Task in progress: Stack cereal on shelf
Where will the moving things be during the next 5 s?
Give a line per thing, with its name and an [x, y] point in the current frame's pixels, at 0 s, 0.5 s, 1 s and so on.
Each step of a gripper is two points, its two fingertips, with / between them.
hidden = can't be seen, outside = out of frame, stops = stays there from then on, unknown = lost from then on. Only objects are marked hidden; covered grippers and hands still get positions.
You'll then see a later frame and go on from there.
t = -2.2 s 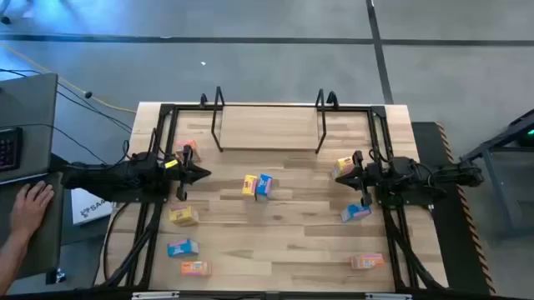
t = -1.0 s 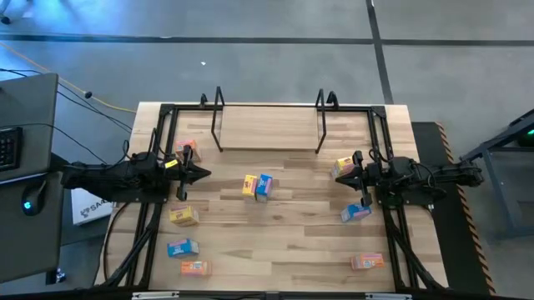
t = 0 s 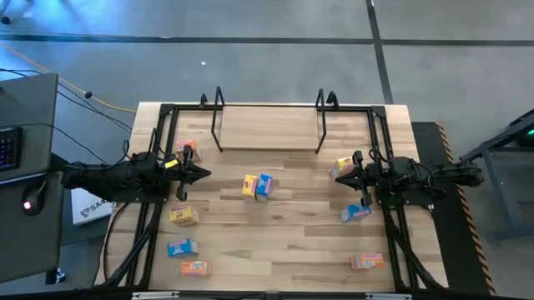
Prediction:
robot's left gripper: [211, 174]/[211, 174] [211, 174]/[211, 174] [179, 130]/[179, 131] [215, 141]/[212, 151] [228, 170]/[224, 185] [236, 184]/[238, 193] [241, 180]/[250, 187] [245, 183]/[257, 188] [245, 180]/[257, 185] [244, 172]/[258, 179] [243, 178]/[259, 185]

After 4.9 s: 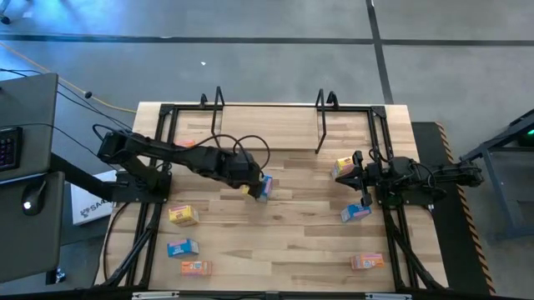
yellow cereal box: [249, 187] [249, 187] [249, 187] [249, 187] [249, 187] [249, 187] [249, 187] [249, 187] [249, 187] [249, 187] [244, 151]
robot's left gripper: [243, 179]/[258, 187] [240, 177]/[256, 183] [243, 178]/[259, 184] [240, 174]/[256, 180] [239, 173]/[256, 179] [241, 178]/[257, 184] [240, 176]/[257, 182] [240, 178]/[257, 185] [242, 184]/[258, 190] [246, 186]/[253, 189] [241, 141]/[246, 143]

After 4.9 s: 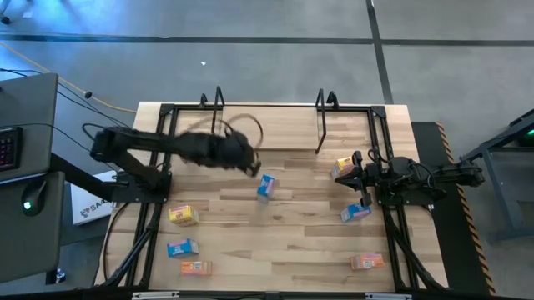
yellow cereal box: [244, 163] [240, 105] [238, 109] stops
robot's left gripper: [244, 155]/[249, 157] [237, 100]/[241, 102] [234, 104]/[240, 105] [229, 102]/[236, 103] [228, 102]/[236, 103] [227, 102]/[238, 103] [227, 88]/[238, 88] [221, 79]/[233, 81] [230, 97]/[236, 101] [228, 94]/[231, 99] [227, 99]/[227, 106]
robot's right gripper: [335, 181]/[335, 180] [335, 181]/[335, 181] [335, 181]/[335, 181] [335, 181]/[335, 181] [335, 181]/[335, 181] [335, 181]/[335, 181] [335, 181]/[335, 181] [335, 181]/[335, 181] [335, 181]/[335, 181] [338, 168]/[338, 168] [377, 143]/[377, 143]

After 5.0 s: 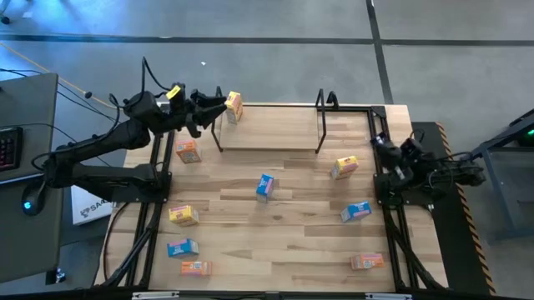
robot's left gripper: [227, 99]/[227, 106] [226, 96]/[226, 102] [221, 91]/[225, 95] [223, 91]/[232, 93] [230, 93]/[240, 95] [227, 96]/[238, 99] [229, 100]/[239, 103] [235, 100]/[238, 103] [240, 101]/[241, 106] [236, 105]/[235, 109] [236, 104]/[236, 108]
robot's right gripper: [377, 143]/[377, 143] [359, 115]/[359, 115] [330, 96]/[334, 94] [323, 91]/[333, 89] [321, 94]/[332, 91] [321, 96]/[332, 93] [321, 96]/[332, 93] [322, 96]/[332, 93] [319, 98]/[329, 95] stops

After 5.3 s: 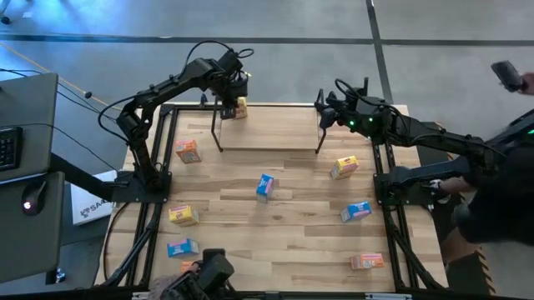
yellow cereal box: [344, 167] [344, 167] [344, 167] [344, 167] [344, 167] [344, 167] [344, 167] [344, 167] [343, 167] [314, 150] [277, 131]
robot's left gripper: [237, 101]/[238, 108] [235, 97]/[236, 106] [238, 83]/[240, 93] [250, 105]/[250, 105] [237, 113]/[237, 117] [237, 109]/[239, 118] [237, 108]/[239, 118] [237, 108]/[239, 119] [237, 108]/[239, 119] [237, 108]/[239, 119] [230, 96]/[231, 110]
robot's right gripper: [315, 102]/[325, 99] [314, 103]/[324, 100] [314, 103]/[324, 100] [313, 105]/[322, 102] [308, 116]/[315, 108] [328, 132]/[335, 123] [348, 169]/[352, 155] [348, 171]/[345, 156] [346, 174]/[343, 160] [337, 167]/[337, 165] [283, 126]/[283, 125]

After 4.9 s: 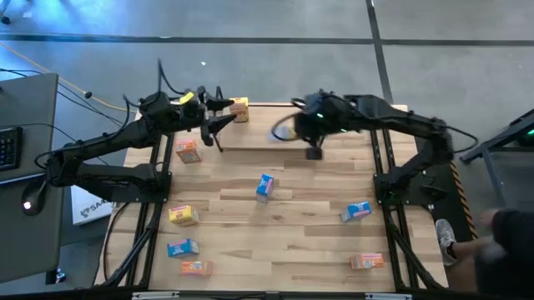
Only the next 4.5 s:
yellow cereal box: [285, 133] [244, 124] [246, 126] [242, 130] [237, 129] [233, 127] stops
robot's left gripper: [234, 102]/[236, 114] [205, 85]/[205, 100] [205, 85]/[205, 100] [205, 85]/[205, 100] [205, 85]/[205, 100] [211, 90]/[212, 104] [213, 89]/[214, 102] [214, 89]/[215, 103] [220, 94]/[221, 106] [219, 105]/[221, 109]
robot's right gripper: [293, 132]/[293, 130] [253, 126]/[253, 124] [254, 130]/[254, 127] [249, 131]/[249, 123] [245, 125]/[246, 114] [274, 132]/[275, 123] [279, 141]/[278, 132] [286, 143]/[288, 134] [284, 134]/[287, 125] [284, 132]/[287, 124]

